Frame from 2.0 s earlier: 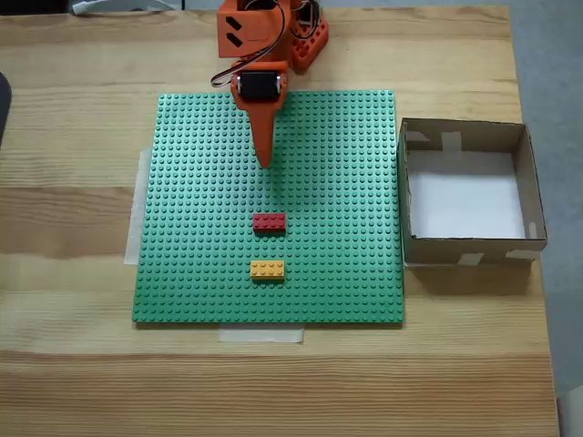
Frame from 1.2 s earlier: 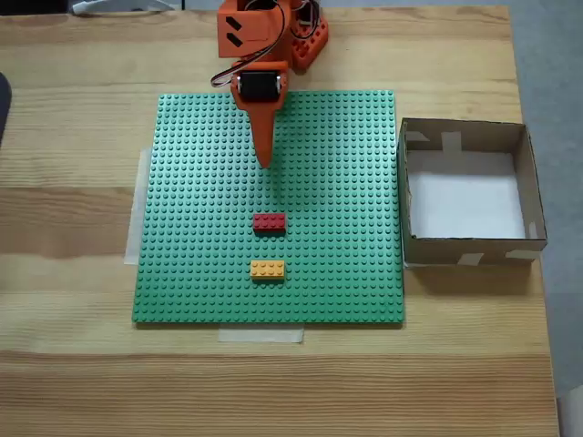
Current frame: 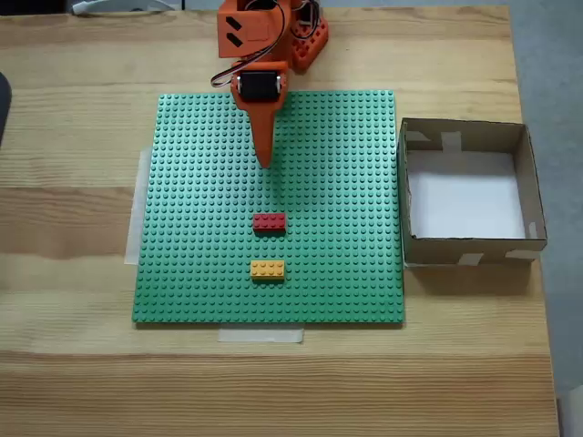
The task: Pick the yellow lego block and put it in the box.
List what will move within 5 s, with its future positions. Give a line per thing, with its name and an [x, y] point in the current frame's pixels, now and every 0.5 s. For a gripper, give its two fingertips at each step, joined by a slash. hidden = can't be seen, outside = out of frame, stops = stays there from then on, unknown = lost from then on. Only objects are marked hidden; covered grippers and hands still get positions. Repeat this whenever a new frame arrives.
orange robot gripper: [264, 167]/[264, 163] [264, 167]/[264, 163] [264, 167]/[264, 163] [270, 167]/[270, 163] [266, 155]/[266, 153] [259, 167]/[259, 164] [257, 208]/[257, 203] [259, 236]/[259, 219] [263, 257]/[263, 224] stops

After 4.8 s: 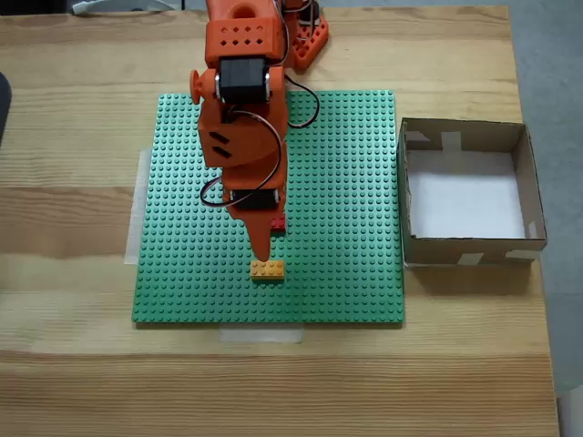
orange robot gripper: [263, 260]/[263, 226] [267, 257]/[266, 223] [269, 256]/[268, 222] [273, 255]/[271, 221] [275, 251]/[273, 219] [273, 249]/[272, 218] [271, 247]/[270, 218] [268, 249]/[267, 221] [264, 257]/[264, 228] [259, 265]/[261, 235] [258, 270]/[260, 242]

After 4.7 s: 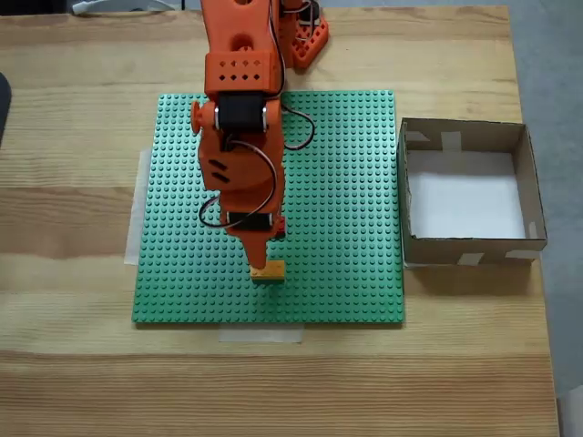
yellow lego block: [267, 269] [267, 269] [267, 269] [266, 265] [262, 241] [258, 217] [291, 147] [364, 149] [428, 154] [466, 173] [483, 200]
orange robot gripper: [258, 268]/[260, 238] [258, 272]/[260, 246] [259, 276]/[260, 254] [259, 274]/[260, 256] [254, 249]/[256, 233] [250, 224]/[251, 209] [284, 153]/[283, 143] [362, 155]/[357, 145] [430, 159]/[418, 149] [471, 179]/[455, 168] [492, 208]/[475, 195]

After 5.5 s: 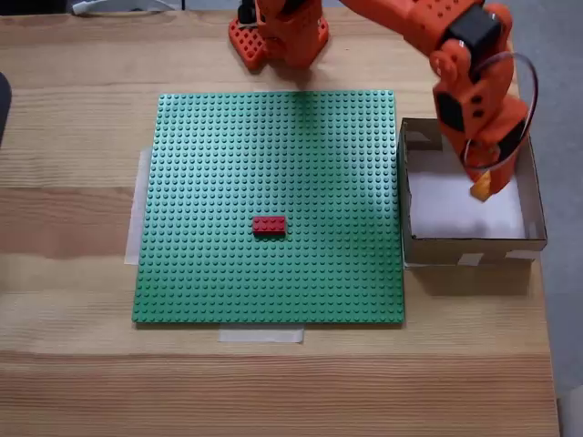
yellow lego block: [486, 184] [471, 196] [460, 205] stops
orange robot gripper: [495, 192]/[477, 180] [484, 206]/[462, 190] [480, 211]/[454, 193] [484, 178]/[457, 166] [392, 138]/[380, 135] [265, 126]/[265, 123] [232, 143]/[234, 139] [249, 166]/[250, 162] [254, 168]/[255, 164] [260, 170]/[260, 167] [260, 169]/[260, 165]

